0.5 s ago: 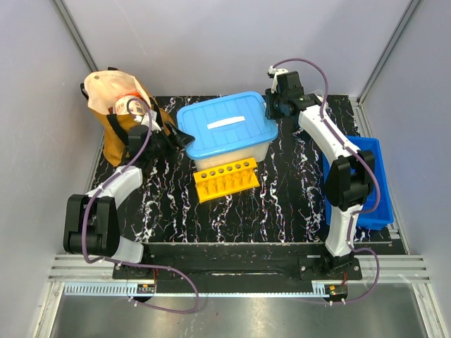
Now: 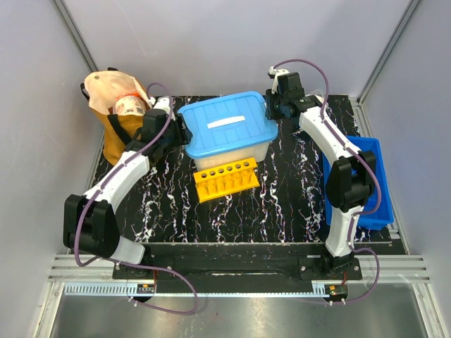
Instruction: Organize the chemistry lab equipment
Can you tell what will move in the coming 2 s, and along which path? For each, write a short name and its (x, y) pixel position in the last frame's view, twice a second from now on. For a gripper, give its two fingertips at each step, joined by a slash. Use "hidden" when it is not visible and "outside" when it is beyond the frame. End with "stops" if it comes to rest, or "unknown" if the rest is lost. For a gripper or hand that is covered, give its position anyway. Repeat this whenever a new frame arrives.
robot's left gripper: (180, 137)/(192, 135) (180, 133)/(191, 133) (179, 133)/(195, 133) (180, 126)/(203, 127) (173, 138)/(195, 145)
robot's right gripper: (267, 116)/(272, 115) (267, 116)/(272, 115) (267, 117)/(273, 116) (255, 115)/(277, 112) (282, 140)/(307, 139)

